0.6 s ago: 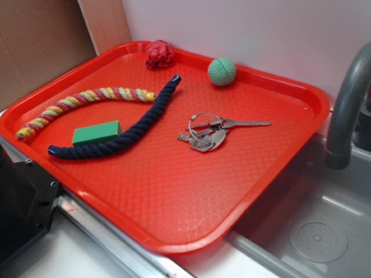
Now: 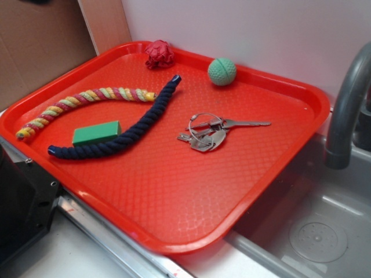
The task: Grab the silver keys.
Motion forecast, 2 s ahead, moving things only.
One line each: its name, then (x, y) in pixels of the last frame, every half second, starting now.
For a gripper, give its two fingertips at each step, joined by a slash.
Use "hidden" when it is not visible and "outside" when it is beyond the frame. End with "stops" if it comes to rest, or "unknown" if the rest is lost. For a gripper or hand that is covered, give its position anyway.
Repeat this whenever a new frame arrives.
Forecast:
silver keys on a ring: (213, 131) (213, 131) (213, 131) (217, 134) (224, 140)
robot's right gripper: (31, 11)/(59, 19) (147, 90)/(185, 101) (171, 120)/(205, 134) (196, 128)/(228, 139) (223, 143)/(241, 150)

